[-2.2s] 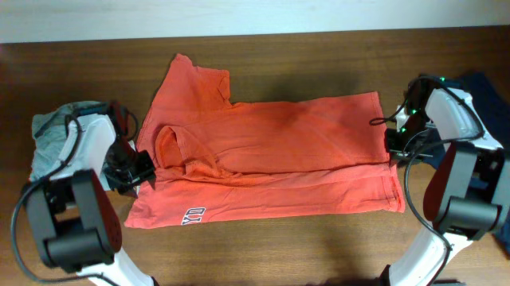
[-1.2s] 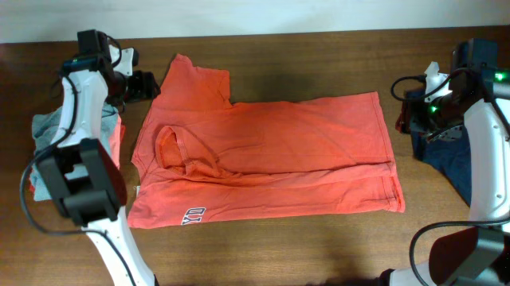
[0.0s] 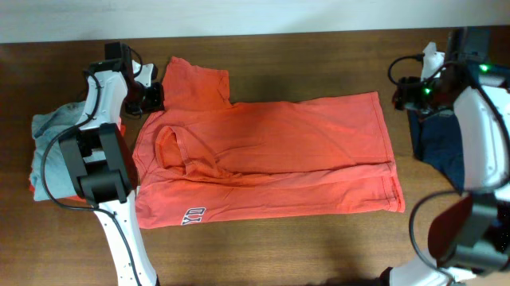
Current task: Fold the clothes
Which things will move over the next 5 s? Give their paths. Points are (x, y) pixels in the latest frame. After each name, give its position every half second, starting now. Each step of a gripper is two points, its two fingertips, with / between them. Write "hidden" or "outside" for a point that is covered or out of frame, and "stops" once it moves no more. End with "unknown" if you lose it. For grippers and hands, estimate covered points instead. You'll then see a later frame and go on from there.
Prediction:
orange-red T-shirt: (257, 156) (257, 156) (257, 156) (257, 156) (257, 157) (257, 158) (258, 163) (256, 171) stops
robot's left gripper: (164, 108)/(165, 108) (164, 108)/(164, 108) (168, 108)/(169, 108) (170, 108)/(170, 107) (170, 111)/(170, 111) (159, 107)/(159, 107) (153, 121)/(153, 121) (140, 116)/(140, 116) (149, 116)/(149, 116) stops
robot's right gripper: (393, 102)/(419, 105) (367, 94)/(392, 98) (361, 94)/(384, 97) (365, 94)/(373, 95) (370, 98)/(371, 98) (378, 105)/(381, 106) (395, 114)/(399, 115) (408, 127)/(412, 129) (379, 116)/(391, 119) (370, 120)/(382, 123) (369, 122)/(380, 125)

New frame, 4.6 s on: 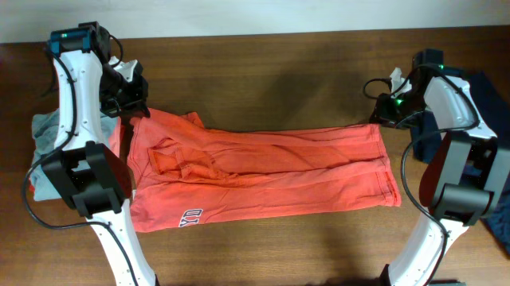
orange-red T-shirt: (255, 172) (255, 172) (255, 172) (256, 172) (256, 176) (256, 177) (256, 177) (257, 179) (258, 184) stops
robot's left gripper: (150, 115)/(150, 115) (150, 115)/(150, 115) (150, 115)/(150, 115) (148, 125)/(148, 125) (154, 149)/(154, 149) (150, 152)/(150, 152) (166, 164)/(166, 164) (156, 163)/(156, 163) (148, 191)/(148, 191) (140, 191)/(142, 190) (134, 194)/(147, 189)
robot's right gripper: (370, 121)/(381, 124) (369, 122)/(380, 125) (372, 128)/(373, 128) (392, 139)/(392, 139) (401, 148)/(401, 148) (396, 155)/(397, 155) (392, 154)/(392, 154) (398, 161)/(398, 161) (406, 164)/(406, 164) (406, 164)/(409, 165) (404, 164)/(412, 166)

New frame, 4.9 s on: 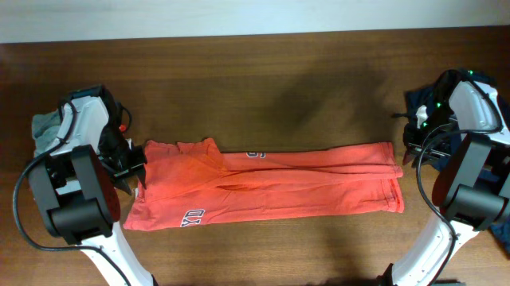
robot's left gripper: (134, 194)/(146, 189) (148, 162)/(164, 157) (191, 132)/(211, 131) (202, 146)/(221, 145) (210, 146)/(210, 146) (229, 151)/(229, 151) (255, 177)/(256, 177) (251, 177)/(264, 183) (227, 154)/(242, 159) (195, 148)/(211, 149) (187, 148)/(202, 148)
robot's right gripper: (404, 164)/(412, 166) (403, 163)/(413, 166) (402, 163)/(412, 166) (402, 163)/(412, 166) (401, 162)/(411, 165) (401, 162)/(411, 165) (401, 162)/(411, 165) (401, 162)/(411, 165) (400, 163)/(410, 166) (396, 166)/(411, 171) (389, 161)/(411, 170)

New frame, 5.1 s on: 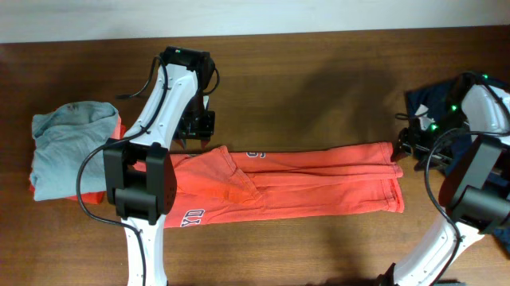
orange-red T-shirt: (261, 187) (261, 187) (261, 187) (261, 186) (290, 183) (284, 183) (266, 184) stops
robot's right gripper: (391, 160)/(414, 169) (379, 175)/(401, 185) (372, 173)/(386, 181) (378, 172)/(378, 172) (414, 165)/(415, 165) (369, 149)/(370, 149) (317, 159)/(318, 159) (291, 171)/(303, 166) (303, 165)/(315, 159) (318, 166)/(329, 162) (317, 168)/(327, 166)

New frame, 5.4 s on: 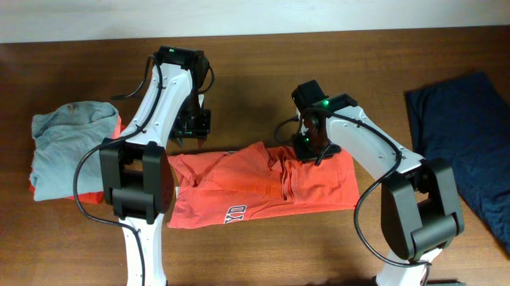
robot's left gripper: (183, 147)/(199, 147) (183, 147)/(199, 147) (183, 147)/(199, 147) (183, 147)/(199, 147) (183, 147)/(199, 147) (183, 147)/(199, 147) (186, 155)/(201, 156) (182, 173)/(199, 175) (160, 163)/(188, 157) (176, 184)/(200, 177) (188, 194)/(198, 190)
robot's right gripper: (304, 158)/(314, 156) (291, 138)/(301, 136) (313, 143)/(325, 141) (288, 152)/(301, 150) (300, 141)/(315, 139) (332, 154)/(349, 152) (348, 166)/(369, 163) (399, 176)/(430, 182) (398, 180)/(430, 187) stops

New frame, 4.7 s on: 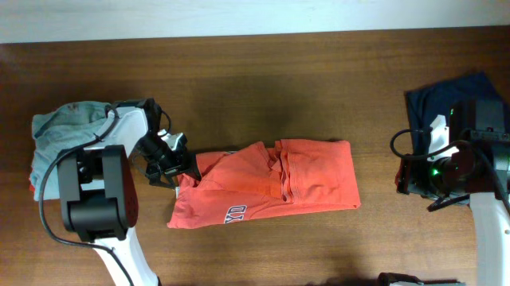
orange-red T-shirt: (264, 181) (265, 181) (247, 175) (228, 169) (238, 173) (250, 178) (264, 181) (276, 181) stops
robot's left gripper: (177, 188)/(201, 180) (195, 194)/(197, 193) (171, 182)/(172, 182) (160, 137)/(161, 136) (226, 148)/(227, 149) (249, 158)/(251, 158) (266, 158)/(267, 158) (307, 171)/(331, 177) (246, 139)/(273, 143) (211, 119)/(236, 117) (222, 145)/(246, 145)
robot's right gripper: (396, 180)/(428, 187) (396, 179)/(428, 186) (396, 179)/(428, 186) (396, 179)/(428, 186) (395, 179)/(426, 186) (395, 179)/(426, 186) (394, 181)/(425, 188) (392, 181)/(423, 188) (385, 180)/(414, 186) (327, 172)/(349, 170) (305, 174)/(324, 172)

